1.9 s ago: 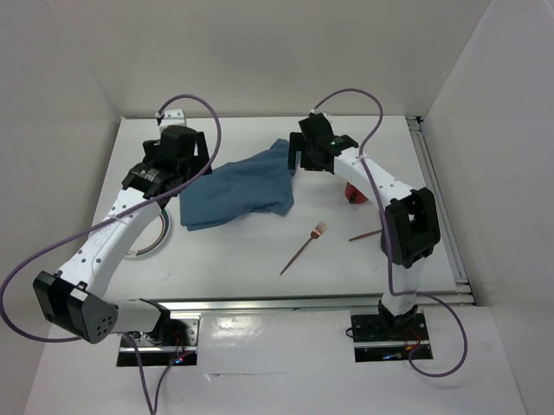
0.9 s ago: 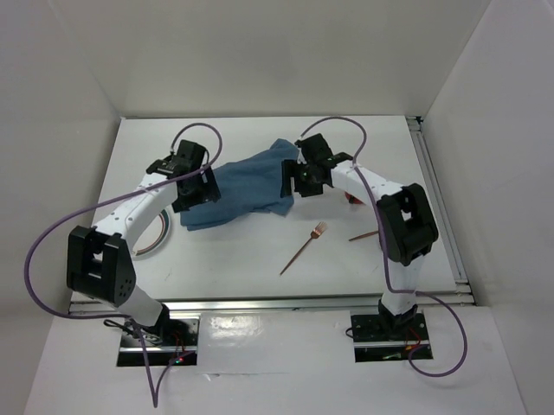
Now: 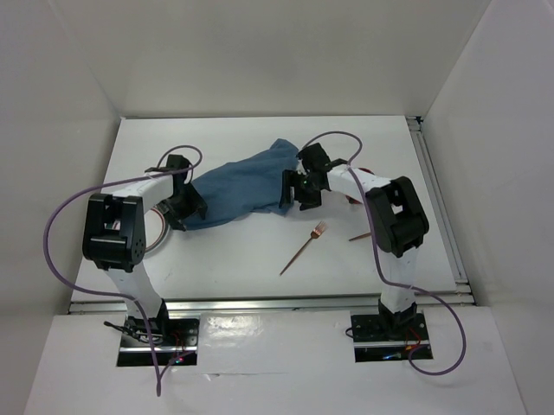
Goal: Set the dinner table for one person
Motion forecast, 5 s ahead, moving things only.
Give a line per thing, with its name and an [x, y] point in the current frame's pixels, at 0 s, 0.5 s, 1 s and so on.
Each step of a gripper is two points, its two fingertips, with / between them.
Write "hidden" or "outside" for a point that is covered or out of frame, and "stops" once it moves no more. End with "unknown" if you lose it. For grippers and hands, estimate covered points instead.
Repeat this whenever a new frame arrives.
blue cloth placemat: [240, 187] [243, 183] [241, 168] [238, 153] [236, 163] [249, 176] [251, 177] [251, 177] [257, 176] stops
robot's left gripper: [184, 229]/[202, 217] [195, 207]/[195, 207] [177, 138]/[177, 138] [159, 110]/[159, 110] [168, 98]/[168, 98] [189, 126]/[210, 113] [218, 188]/[218, 188] [225, 223]/[225, 223] [220, 187]/[220, 187] [195, 160]/[210, 154] [214, 244]/[236, 232]
robot's right gripper: [281, 206]/[300, 208] [283, 201]/[283, 201] [290, 141]/[290, 141] [310, 108]/[310, 108] [309, 101]/[309, 101] [302, 123]/[321, 131] [305, 170]/[305, 170] [300, 200]/[300, 200] [274, 231]/[274, 231] [265, 178]/[277, 176] [307, 179]/[324, 177]

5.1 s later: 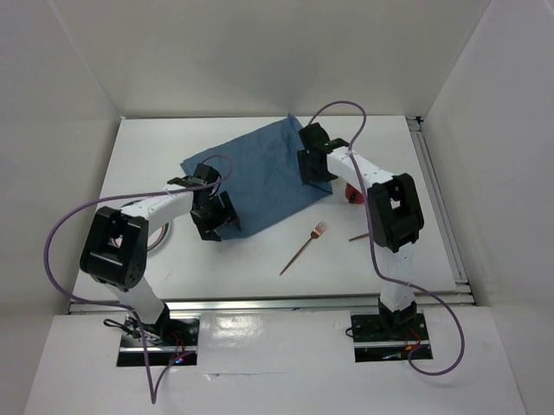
blue cloth placemat: [256, 179] [262, 172] [256, 165] [256, 173] [255, 175] [255, 173] [255, 164] [255, 144] [259, 147] [269, 121] [271, 157]
robot's left gripper: [220, 240]/[239, 228] [219, 216]/[219, 216] [191, 189]/[191, 189] [181, 202]/[203, 189] [180, 216]/[202, 202] [195, 211]/[197, 210] [194, 175]/[194, 175] [179, 121]/[179, 121] [182, 112]/[182, 112] [198, 95]/[198, 95] [203, 177]/[207, 174]
robot's right gripper: [310, 182]/[327, 179] [323, 181]/[323, 181] [327, 196]/[327, 196] [317, 199]/[330, 203] [315, 204]/[334, 210] [319, 208]/[327, 210] [324, 181]/[324, 181] [347, 123]/[347, 123] [349, 103]/[349, 103] [346, 95]/[346, 95] [342, 170]/[346, 172]

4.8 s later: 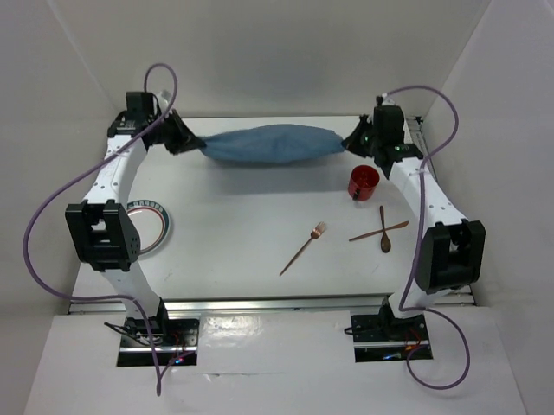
blue cloth placemat: [273, 144] [268, 185] stops
white plate with green and red rim: [138, 228] [138, 228] [138, 228] [138, 228] [138, 228] [138, 228] [138, 228] [138, 228] [148, 211] [152, 198] [211, 171]
robot's left gripper: [203, 144]/[203, 144] [185, 193]/[206, 180] [215, 193]/[215, 193] [216, 211]/[216, 211] [210, 212]/[210, 212] [148, 217]/[169, 198] [129, 259]/[140, 233] [131, 265]/[138, 238] [138, 241]/[139, 238] [142, 227]/[142, 227] [167, 168]/[167, 168]
robot's right gripper: [345, 143]/[345, 143] [336, 171]/[351, 177] [309, 191]/[309, 191] [310, 210]/[310, 210] [309, 204]/[310, 204] [290, 174]/[311, 177] [285, 182]/[306, 184] [282, 184]/[302, 187] [282, 183]/[302, 185] [281, 184]/[301, 186] [291, 178]/[313, 180]

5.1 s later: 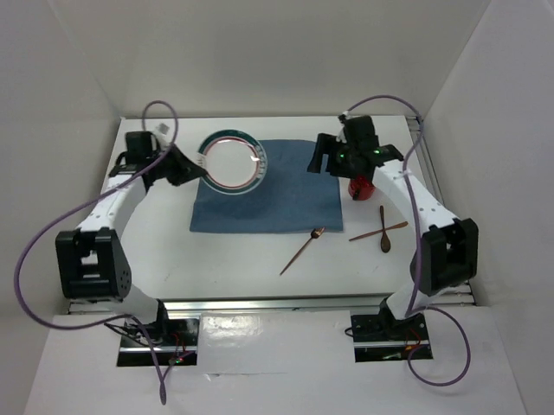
white plate with green and red rim: [232, 162] [269, 176] [270, 180] stops
red mug: [364, 182] [364, 182] [364, 182] [364, 182] [363, 183] [355, 170] [336, 140] [322, 147] stops
robot's left gripper: [205, 172]/[205, 172] [245, 180]/[245, 180] [241, 185]/[252, 178] [226, 183]/[247, 173] [219, 170]/[243, 161] [218, 177]/[242, 168] [215, 177]/[240, 168] [213, 183]/[238, 175] [213, 187]/[238, 180] [260, 228]/[281, 235] [288, 252]/[305, 264]
robot's right gripper: [310, 169]/[333, 173] [352, 174]/[376, 184] [359, 177]/[381, 188] [362, 182]/[382, 193] [369, 186]/[377, 191] [378, 173]/[379, 174] [344, 139]/[346, 139] [334, 148]/[335, 148] [316, 141]/[337, 147] [359, 134]/[384, 145] [367, 183]/[390, 194]

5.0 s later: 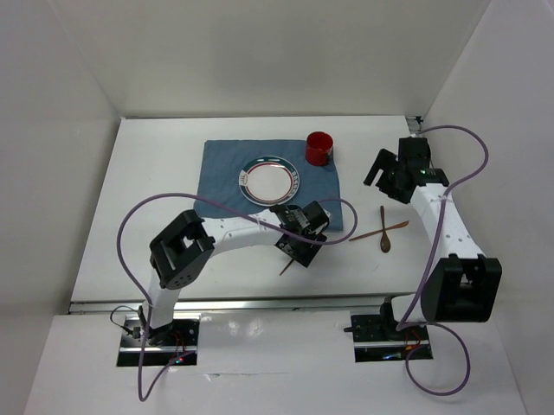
copper fork: [304, 248] [304, 248] [292, 253] [238, 192] [217, 181] [219, 185] stops
copper knife: [379, 231] [379, 231] [379, 231] [379, 231] [379, 231] [379, 231] [379, 231] [378, 225] [375, 213] [355, 191] [325, 195]
brown wooden spoon: [384, 230] [384, 230] [384, 230] [384, 230] [384, 230] [384, 230] [384, 230] [384, 226] [384, 220] [394, 220] [399, 222]
robot's left gripper: [288, 252]/[305, 264] [301, 252]/[301, 252] [293, 265]/[293, 265] [233, 190]/[233, 190] [217, 189]/[217, 189] [208, 193]/[231, 191] [209, 175]/[237, 173] [220, 190]/[248, 190] [225, 190]/[252, 190] [223, 188]/[251, 189] [215, 179]/[245, 179]
robot's right gripper: [367, 183]/[390, 194] [368, 181]/[389, 192] [369, 180]/[391, 192] [365, 181]/[387, 192] [367, 183]/[389, 194] [372, 203]/[390, 212] [364, 223]/[379, 234] [368, 233]/[371, 235] [370, 220]/[371, 221] [361, 190]/[362, 191] [321, 206]/[323, 206]

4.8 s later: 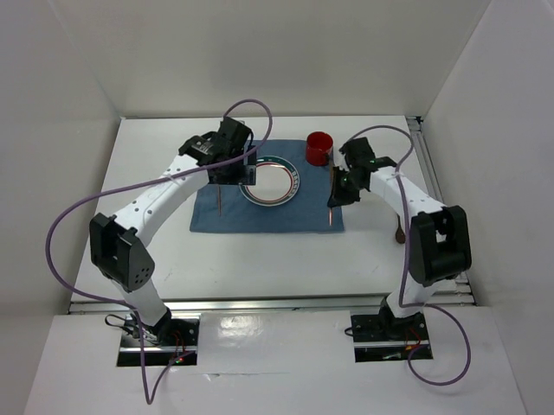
copper knife: [331, 195] [316, 195] [316, 199] stops
brown wooden spoon: [399, 222] hidden hidden [399, 222] [395, 221] [387, 218] [379, 215] [379, 215] [380, 215] [375, 208] [370, 199]
robot's left gripper: [220, 181]/[249, 182] [210, 176]/[241, 175] [209, 180]/[239, 180] [207, 181]/[237, 181] [207, 181]/[237, 182] stops
robot's right gripper: [331, 204]/[332, 204] [316, 203]/[317, 203] [307, 207]/[322, 208] [381, 185]/[402, 198] [391, 211]/[408, 224] [391, 212]/[397, 216] [378, 208]/[380, 210] [370, 198]/[387, 213] [351, 214]/[370, 229] [341, 184]/[357, 199] [357, 178]/[378, 187]

